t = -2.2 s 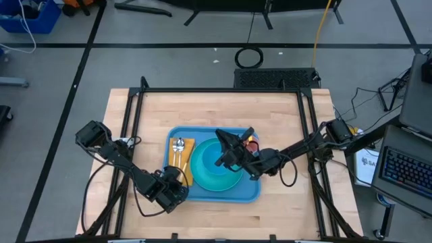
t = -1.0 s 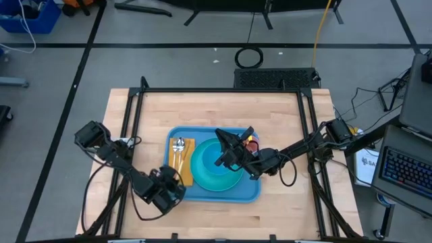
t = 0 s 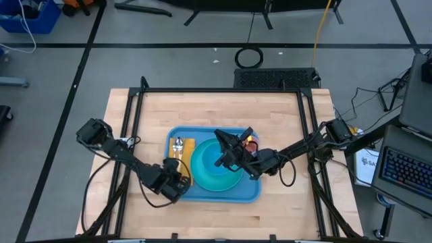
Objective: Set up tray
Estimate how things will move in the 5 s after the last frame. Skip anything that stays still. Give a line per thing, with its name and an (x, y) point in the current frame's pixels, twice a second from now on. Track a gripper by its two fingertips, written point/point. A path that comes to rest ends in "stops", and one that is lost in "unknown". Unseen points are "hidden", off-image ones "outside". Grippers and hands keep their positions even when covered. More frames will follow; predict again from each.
knife with cream handle: (182, 157) (186, 158) (189, 159) (191, 159) stops
robot's left gripper: (176, 172)/(179, 174) (179, 174)/(182, 176) (182, 175)/(186, 178) (183, 175)/(187, 178) (186, 178)/(187, 178) (188, 176)/(190, 178) (185, 179)/(187, 181) (178, 188)/(178, 189) (177, 180)/(177, 180) (177, 179)/(177, 179) (178, 176)/(178, 176)
robot's right gripper: (216, 130)/(217, 129) (216, 130)/(217, 129) (216, 130)/(217, 129) (215, 131)/(216, 130) (215, 131)/(216, 130) (215, 131)/(216, 130) (214, 140)/(214, 139) (197, 178)/(197, 178) (196, 168)/(196, 168) (219, 153)/(219, 153) (253, 148)/(253, 148)

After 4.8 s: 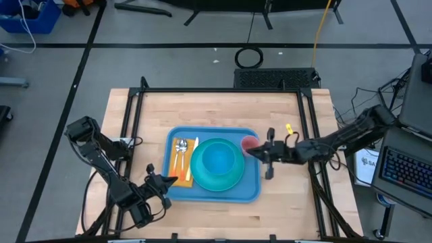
robot's left gripper: (178, 177)/(178, 178) (179, 174)/(179, 175) (180, 173)/(180, 173) (185, 170)/(187, 171) (186, 172)/(187, 172) (186, 173)/(188, 174) stops
robot's right gripper: (244, 150)/(244, 150) (266, 143)/(266, 143) stops

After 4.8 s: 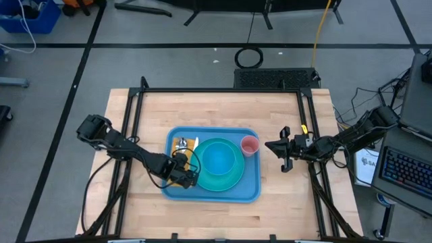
knife with cream handle: (192, 159) (192, 159) (192, 158) (192, 158) (190, 159) (190, 159) (189, 158) (187, 159) (180, 160) (177, 161) (181, 160)
robot's left gripper: (182, 173)/(191, 176) (183, 173)/(187, 175) (183, 173)/(187, 175) (184, 173)/(187, 174) (185, 176)/(188, 177) (184, 179)/(187, 180) (185, 178)/(188, 180) (184, 178)/(186, 180) (175, 181)/(178, 182) (170, 182)/(174, 182) (176, 179)/(179, 180)

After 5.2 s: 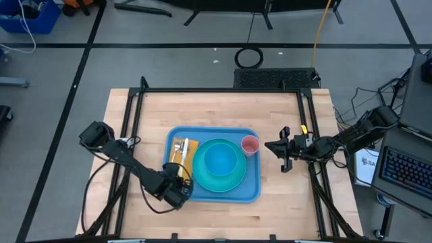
knife with cream handle: (183, 159) (193, 163) (196, 164) stops
robot's left gripper: (177, 179)/(180, 180) (184, 182)/(188, 183) (185, 183)/(189, 185) (187, 183)/(190, 185) (187, 183)/(192, 187) (187, 185)/(193, 190) (187, 183)/(195, 188) (187, 182)/(195, 186) (184, 180)/(193, 184) stops

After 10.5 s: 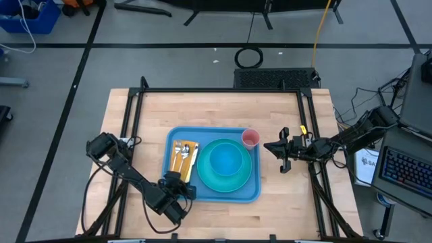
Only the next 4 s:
robot's left gripper: (185, 181)/(188, 181) (187, 182)/(190, 182) (189, 180)/(191, 180) (189, 181)/(192, 182) (190, 181)/(192, 182) (187, 181)/(189, 181) (186, 182)/(188, 182) (189, 189)/(191, 189) (192, 193)/(192, 193)

